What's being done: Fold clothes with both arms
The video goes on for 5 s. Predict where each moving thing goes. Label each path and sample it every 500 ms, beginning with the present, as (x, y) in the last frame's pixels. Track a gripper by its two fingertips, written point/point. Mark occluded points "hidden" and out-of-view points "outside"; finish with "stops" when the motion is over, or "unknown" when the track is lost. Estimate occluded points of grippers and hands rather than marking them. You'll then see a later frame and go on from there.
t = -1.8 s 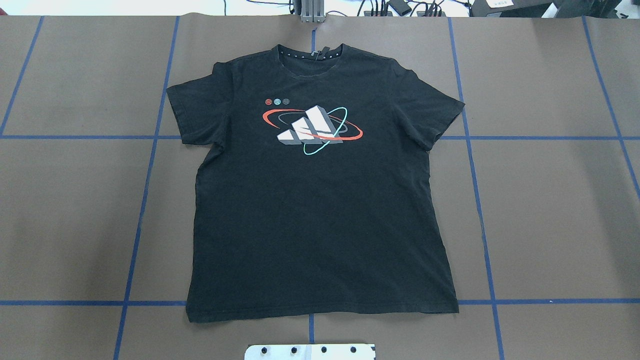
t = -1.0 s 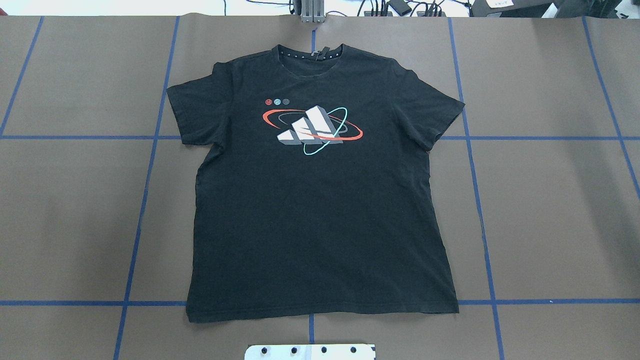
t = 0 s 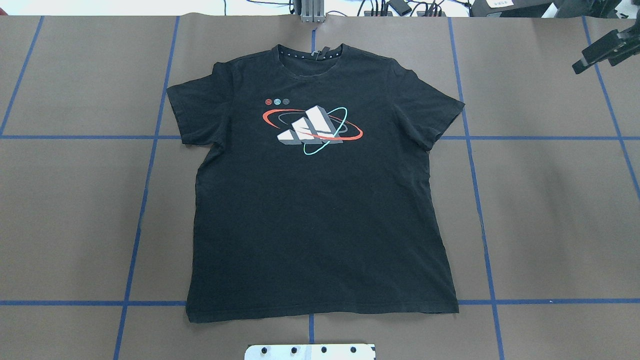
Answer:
robot's left gripper: outside outside/(21, 59) (19, 55)/(51, 59) (21, 53)/(52, 58) stops
robot's right gripper: (574, 71)/(607, 64) (516, 73)/(546, 66) (468, 85)/(497, 77) (453, 98)/(478, 90) (452, 109)/(472, 103) (453, 111)/(469, 105) (449, 105)/(462, 101) (450, 105)/(464, 101) stops

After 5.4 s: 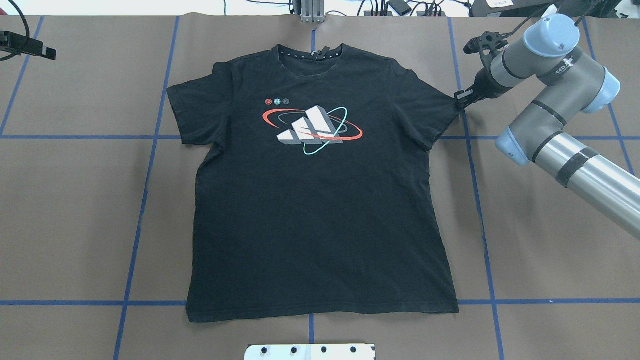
robot's left gripper: (23, 50)/(54, 55) (23, 50)/(54, 55) (23, 50)/(54, 54) (22, 50)/(54, 55) (21, 51)/(53, 56) (21, 51)/(53, 56) (23, 50)/(54, 54) (53, 55)/(83, 56) (120, 71)/(149, 70) (148, 75)/(178, 75) (156, 83)/(184, 83)
robot's right gripper: (456, 107)/(462, 105) (459, 101)/(459, 101) (445, 89)/(445, 88) (388, 86)/(389, 86) (359, 72)/(360, 72) (353, 69)/(353, 69) (342, 66)/(358, 66) (335, 50)/(368, 54) (353, 50)/(386, 55) stops

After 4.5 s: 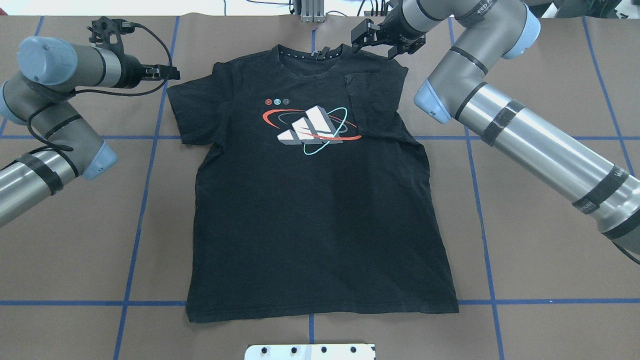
robot's left gripper: (149, 76)/(178, 75) (157, 84)/(185, 84) (159, 84)/(184, 85) (163, 87)/(185, 87) (166, 89)/(186, 90) (168, 89)/(185, 90) (169, 88)/(184, 88) (170, 87)/(183, 87) (177, 83)/(178, 83) (189, 75)/(189, 75) (242, 101)/(242, 100)

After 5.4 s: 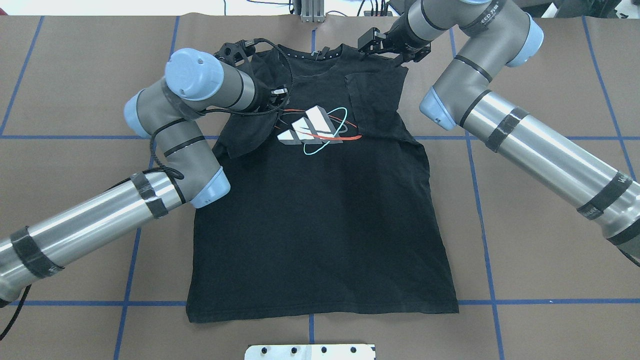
robot's left gripper: (280, 106)/(280, 106) (275, 86)/(276, 86) (289, 85)/(289, 85) (303, 93)/(303, 92) (291, 102)/(313, 93) (261, 114)/(291, 102) (190, 154)/(220, 143) (143, 201)/(174, 191) (170, 266)/(203, 258) (179, 305)/(213, 298) (180, 311)/(213, 305)
robot's right gripper: (361, 58)/(393, 63) (362, 58)/(394, 64) (365, 63)/(397, 68) (367, 69)/(399, 74) (368, 71)/(399, 75) (368, 75)/(399, 81) (406, 112)/(436, 122) (445, 159)/(474, 171) (444, 192)/(474, 201) stops

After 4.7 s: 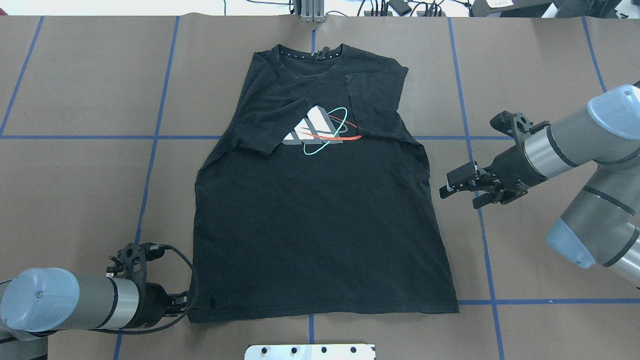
robot's left gripper: (179, 308)/(213, 302) (181, 311)/(213, 306) (197, 311)/(207, 309) stops
robot's right gripper: (441, 195)/(471, 204) (440, 195)/(471, 204) (442, 195)/(472, 204) (436, 207)/(467, 215) (419, 253)/(452, 259) (430, 288)/(463, 292) (432, 298)/(465, 301) (437, 302)/(458, 304) (441, 305)/(458, 306) (444, 308)/(461, 310) (445, 313)/(462, 314)

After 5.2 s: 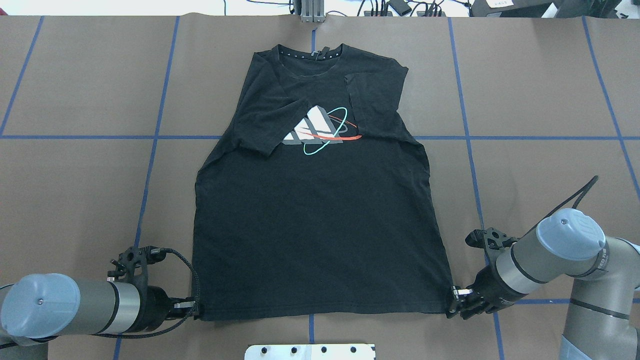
black printed T-shirt: (318, 193) (318, 193) (318, 193) (318, 194) (321, 225) (321, 245) (318, 234) (315, 209) (313, 184) (316, 170) (317, 163)
robot's left gripper: (201, 309)/(203, 308) (201, 308)/(202, 308) (201, 308)/(202, 308) (198, 309)/(199, 308) (166, 329)/(168, 329) outside (166, 336)/(167, 336) (184, 248)/(185, 248) (166, 173)/(167, 173) (183, 125)/(184, 125) (199, 110)/(200, 109)
robot's right gripper: (446, 314)/(462, 315) (453, 313)/(455, 313) (454, 306)/(455, 306) (452, 310)/(453, 310) (491, 335)/(491, 335) (505, 355)/(505, 355) (475, 301)/(476, 301) (465, 214)/(465, 214) (473, 151)/(474, 152) (463, 121)/(463, 122) (449, 100)/(449, 100)

